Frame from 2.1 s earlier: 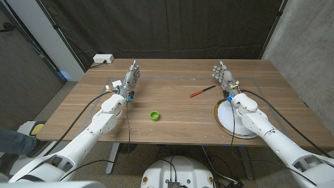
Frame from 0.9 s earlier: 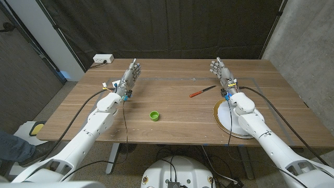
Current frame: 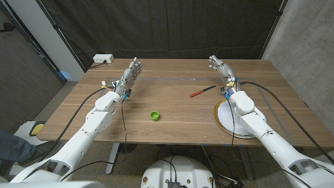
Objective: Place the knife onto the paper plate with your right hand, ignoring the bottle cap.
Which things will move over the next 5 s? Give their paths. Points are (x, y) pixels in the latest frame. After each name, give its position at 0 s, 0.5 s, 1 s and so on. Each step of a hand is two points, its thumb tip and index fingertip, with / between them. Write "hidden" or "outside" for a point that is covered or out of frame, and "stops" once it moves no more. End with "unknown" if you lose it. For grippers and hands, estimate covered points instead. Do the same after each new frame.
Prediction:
left robot hand: (136, 58)/(140, 63) (135, 59)/(139, 64) (135, 61)/(139, 65) (136, 62)/(139, 66) (137, 62)/(140, 66) (138, 63)/(142, 67) (139, 63)/(143, 68) (140, 64)/(144, 68) (141, 64)/(145, 69) (142, 66)/(146, 71) (142, 67)/(146, 71)
right robot hand: (213, 56)/(210, 57) (211, 58)/(209, 55) (206, 63)/(207, 57) (202, 68)/(204, 58) (200, 70)/(201, 60) (198, 73)/(198, 63) (196, 76)/(195, 66) (194, 79)/(193, 70) (196, 82)/(192, 74) (197, 86)/(192, 78) (198, 89)/(193, 82)

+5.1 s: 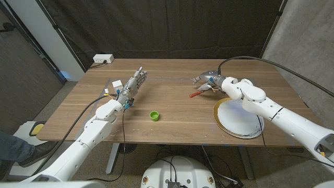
knife with red handle: (202, 91) (202, 91) (202, 91) (202, 91) (203, 92) (203, 93) (203, 92) (203, 90) (203, 87) (204, 85) (210, 85)
right robot hand: (198, 89)/(194, 84) (199, 92)/(195, 86) (198, 95)/(195, 89) (199, 95)/(196, 90) (199, 94)/(197, 91) (198, 93)/(198, 91) (198, 92)/(198, 90) (198, 90)/(198, 87) (199, 88)/(198, 84) (200, 86)/(199, 82) (205, 85)/(205, 82)

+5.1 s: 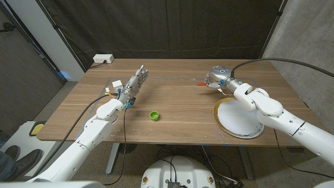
knife with red handle: (211, 85) (219, 86) (226, 89) (232, 95) (235, 102) (236, 108) (238, 112) (239, 114) (236, 113) stops
left robot hand: (142, 65)/(147, 70) (144, 63)/(148, 68) (146, 62)/(150, 67) (148, 61)/(152, 66) (148, 60)/(153, 64) stops
right robot hand: (206, 85)/(206, 82) (215, 86)/(214, 83) (222, 90)/(221, 86) (228, 96)/(226, 92) (230, 103)/(229, 99) (232, 109)/(231, 105) (233, 113)/(232, 109) (233, 115)/(233, 111) (232, 115)/(231, 111) stops

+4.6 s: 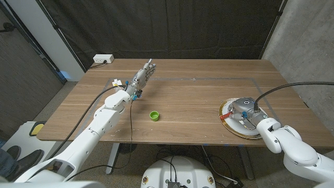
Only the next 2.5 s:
right robot hand: (230, 116)/(229, 110) (229, 115)/(229, 109) (229, 114)/(230, 107) (229, 113)/(231, 106) (228, 105)/(230, 98) (226, 97)/(229, 90)

